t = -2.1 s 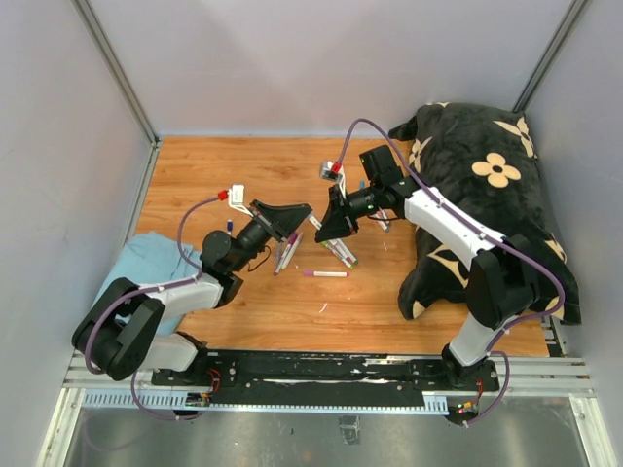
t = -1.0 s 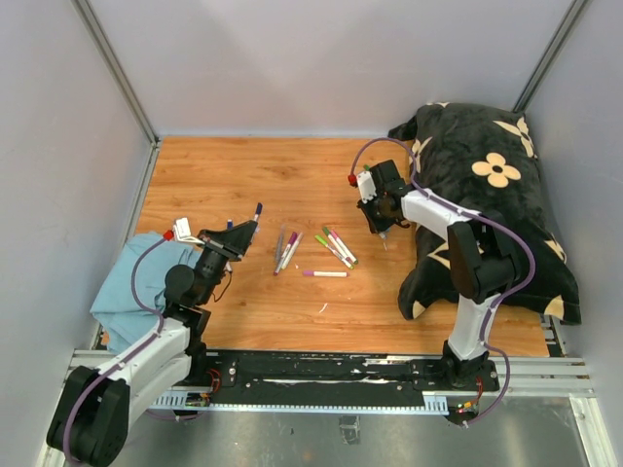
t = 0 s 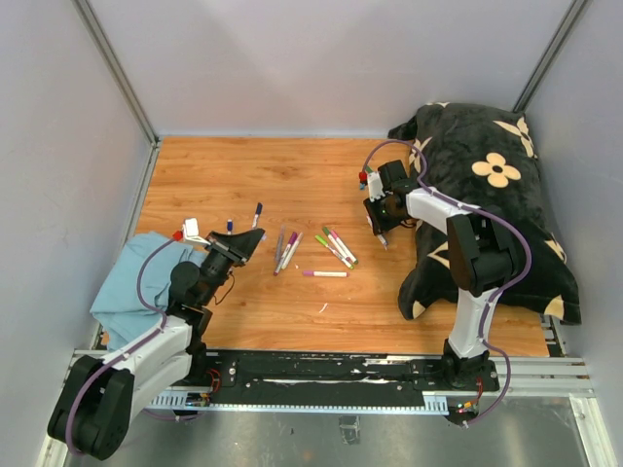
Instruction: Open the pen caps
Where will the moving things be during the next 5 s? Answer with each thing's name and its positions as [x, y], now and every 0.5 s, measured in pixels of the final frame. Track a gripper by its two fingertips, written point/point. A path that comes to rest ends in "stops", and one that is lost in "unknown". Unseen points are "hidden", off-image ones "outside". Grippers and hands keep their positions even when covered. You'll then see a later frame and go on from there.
lavender pen cap: [264, 236] [285, 235] [321, 225] hidden hidden [351, 196] hidden hidden hidden hidden hidden
robot's left gripper: [261, 229]/[261, 229] [280, 233]/[281, 232] [330, 213]/[332, 212] [353, 189]/[355, 189] [346, 192]/[352, 191] [334, 191]/[345, 189] [303, 245]/[323, 255] [286, 263]/[305, 274] [281, 262]/[300, 270] stops
robot's right gripper: [375, 232]/[380, 230] [374, 229]/[379, 226] [372, 213]/[378, 209] [387, 200]/[392, 196] [384, 200]/[390, 197] [384, 201]/[391, 196] [372, 213]/[379, 204] [345, 243]/[352, 232] [345, 249]/[353, 239] [346, 252]/[352, 244] [351, 250]/[354, 246]

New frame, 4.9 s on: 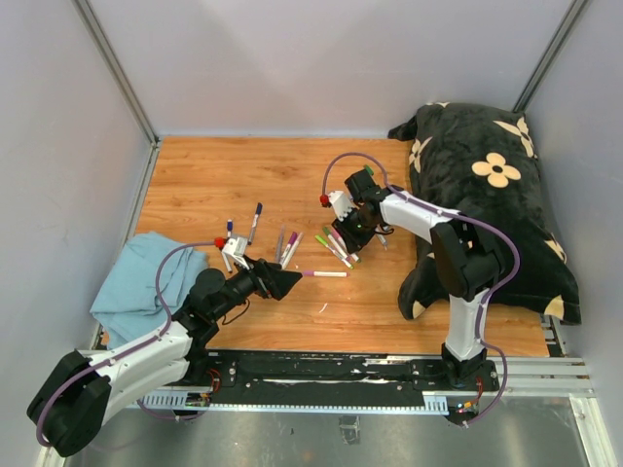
white marker with greenish end: [346, 246] [351, 242] [351, 242] [350, 238] [346, 227] [337, 224] [335, 228] [333, 232] stops
pink pen cap: [335, 234] [338, 232] [336, 233] [336, 228] [333, 214] [324, 208] [321, 209] hidden hidden hidden hidden
robot's left gripper: [281, 265]/[300, 272] [281, 265]/[300, 272] [281, 265]/[300, 272] [288, 264]/[305, 271] [305, 246]/[320, 253] [312, 221]/[324, 227] [314, 204]/[323, 208] [322, 208]/[326, 209] stops
robot's right gripper: [349, 251]/[353, 247] [355, 249]/[358, 245] [355, 248]/[358, 245] [357, 247]/[359, 245] [354, 232]/[355, 231] [341, 232]/[341, 230] [340, 234]/[339, 232] [335, 239]/[335, 237] [333, 245]/[331, 239] [325, 249]/[323, 243] [324, 247]/[324, 245]

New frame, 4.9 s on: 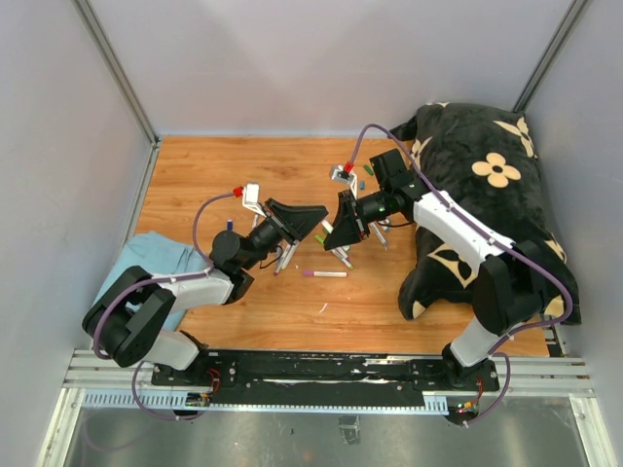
white marker with greenish end: [333, 233] [329, 232] [339, 232] [357, 234] [368, 235] stops
robot's left gripper: [325, 208]/[325, 209] [318, 203]/[319, 204] [261, 162]/[262, 162] [259, 223]/[260, 222] [261, 231]/[263, 231] [265, 235]/[266, 234] [273, 235]/[274, 235] [310, 217]/[312, 216] [337, 196]/[339, 195] [335, 202]/[338, 201] [335, 202]/[342, 200]
robot's right gripper: [324, 247]/[324, 245] [321, 243]/[320, 241] [326, 250]/[326, 248] [364, 237]/[366, 235] [369, 240]/[372, 237] [368, 241]/[373, 238] [367, 231]/[374, 225] [373, 210]/[382, 202] [377, 207]/[386, 199] stops

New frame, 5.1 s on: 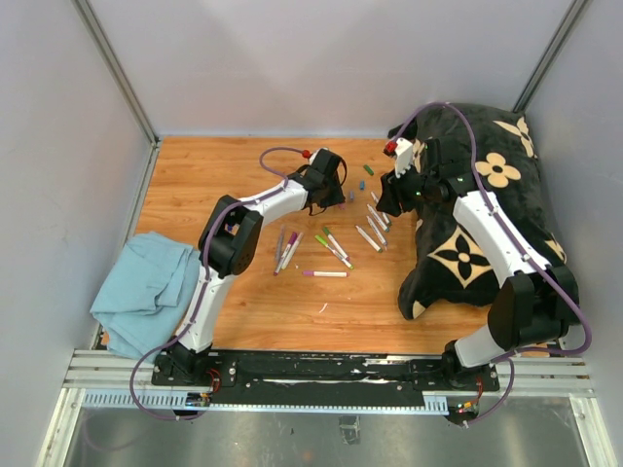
white marker with reddish end: [337, 243] [337, 243] [337, 243] [337, 243] [337, 243] [337, 243] [339, 242] [341, 240] [341, 236] [342, 228] [329, 231]
green pen cap: [326, 231] [326, 231] [326, 231] [326, 231] [326, 231] [326, 231] [327, 231] [328, 231] [327, 226] [328, 217] [316, 218]
robot's left gripper: [335, 202]/[343, 200] [329, 198]/[338, 196] [302, 210]/[321, 215] [277, 236]/[300, 244] [264, 240]/[288, 247] [264, 244]/[288, 250] [265, 245]/[289, 250] [265, 245]/[289, 251] [271, 246]/[293, 251] [288, 248]/[304, 253] [292, 237]/[304, 243]
robot's right gripper: [378, 207]/[387, 199] [374, 209]/[383, 201] [369, 216]/[376, 207] [347, 236]/[354, 226] [339, 249]/[346, 241] [338, 247]/[343, 242] [342, 246]/[345, 244] [346, 247]/[351, 242] [348, 245]/[350, 243] [350, 237]/[352, 235] [332, 239]/[332, 237]

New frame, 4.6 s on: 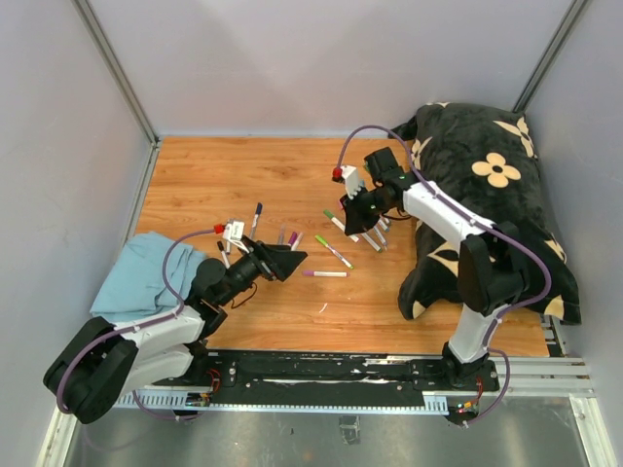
white marker with reddish end: [342, 226] [324, 233] [320, 248] [321, 249] [322, 251] [322, 252] [324, 253] [323, 250] [322, 243] [341, 242] [359, 239]
green pen cap: [328, 214] [311, 220] [307, 234] [308, 235] [309, 237] [310, 238] [311, 239] hidden hidden hidden hidden
robot's left gripper: [290, 247]/[305, 252] [291, 233]/[302, 238] [301, 220]/[305, 222] [305, 223]/[309, 226] [308, 225]/[309, 226] [310, 226]/[311, 227] [311, 229]/[314, 231] [312, 231]/[313, 231] [275, 175]/[276, 175] [263, 207]/[265, 207] [264, 222]/[265, 222]
robot's right gripper: [346, 233]/[348, 231] [330, 242]/[330, 240] [324, 254]/[324, 252] [324, 255]/[324, 253] [324, 255]/[324, 253] [317, 266]/[316, 261] [317, 265]/[317, 263] [317, 265]/[317, 263] [316, 261]/[315, 258] [343, 245]/[345, 243] [364, 246]/[366, 244]

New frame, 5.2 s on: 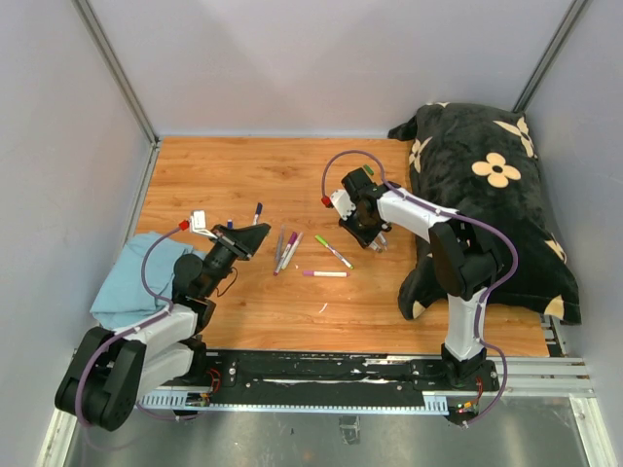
robot's left gripper: [266, 224]/[267, 224] [268, 226]/[269, 226] [274, 230]/[275, 229] [302, 226]/[303, 226] [325, 214]/[327, 213] [329, 217]/[334, 215] [325, 219]/[334, 215] [298, 212]/[315, 208] [268, 236]/[291, 238] [261, 244]/[282, 247] [261, 246]/[282, 249]
robot's right gripper: [364, 245]/[366, 242] [363, 247]/[366, 243] [363, 247]/[368, 241] [361, 235]/[366, 228] [365, 225]/[371, 219] [364, 225]/[370, 218] [362, 226]/[368, 220] [353, 231]/[358, 225] [345, 243]/[351, 235] [339, 257]/[346, 248] [343, 255]/[347, 249]

